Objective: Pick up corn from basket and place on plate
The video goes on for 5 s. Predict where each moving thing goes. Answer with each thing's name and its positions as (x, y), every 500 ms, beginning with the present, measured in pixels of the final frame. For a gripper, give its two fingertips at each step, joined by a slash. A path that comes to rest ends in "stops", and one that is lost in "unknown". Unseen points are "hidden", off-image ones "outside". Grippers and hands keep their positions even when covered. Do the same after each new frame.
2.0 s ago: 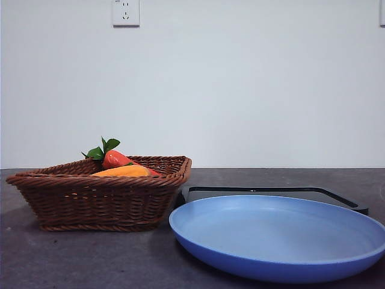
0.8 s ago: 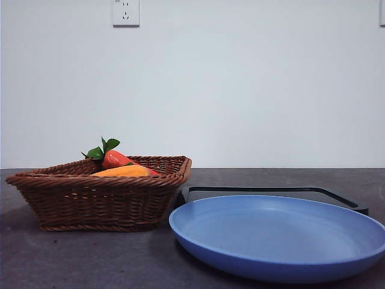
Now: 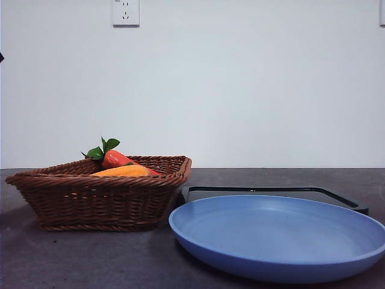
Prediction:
blue plate: (279, 238) (279, 238) (280, 237) (292, 214) (318, 143) (320, 126) (319, 126) (289, 139) (257, 132) (259, 136) (267, 152)
orange-yellow corn cob: (119, 177) (119, 177) (119, 177) (119, 177) (119, 177) (119, 177) (121, 174) (169, 84) (222, 107) (239, 122) (271, 145)
left gripper: (3, 58)/(0, 75) (5, 57)/(0, 74) (9, 56)/(0, 73) (45, 61)/(17, 77) (114, 112)/(81, 124) (141, 178)/(112, 177) (137, 185)/(116, 179) (202, 81)/(182, 99) (259, 108)/(233, 123) (269, 103)/(230, 119) (266, 24)/(235, 55)
right gripper: outside (343, 181)/(374, 195) (340, 227)/(364, 236) (355, 195)/(366, 203) (379, 120)/(384, 129) (380, 105)/(384, 114) (379, 106)/(384, 115) (351, 127)/(361, 136) (317, 133)/(326, 137) (318, 136)/(327, 141) (323, 152)/(330, 155)

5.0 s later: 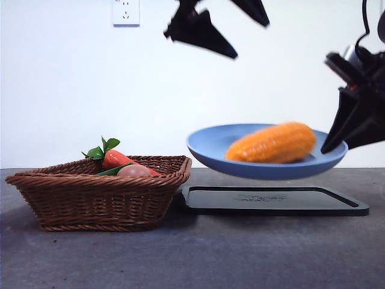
blue plate: (267, 151) (266, 168) (265, 188) stops
orange-yellow corn cob: (271, 144) (275, 164) (273, 181) stops
left gripper: (267, 25)/(236, 57) (248, 0)/(218, 11) (248, 0)/(218, 11) (244, 0)/(214, 13) (229, 0)/(200, 18) (221, 0)/(194, 13) (221, 0)/(194, 13) outside outside outside outside
right gripper: (323, 152)/(330, 155) (317, 166)/(324, 169) (316, 184)/(324, 189) (315, 138)/(332, 150) (325, 48)/(352, 59) (332, 59)/(384, 63) stops

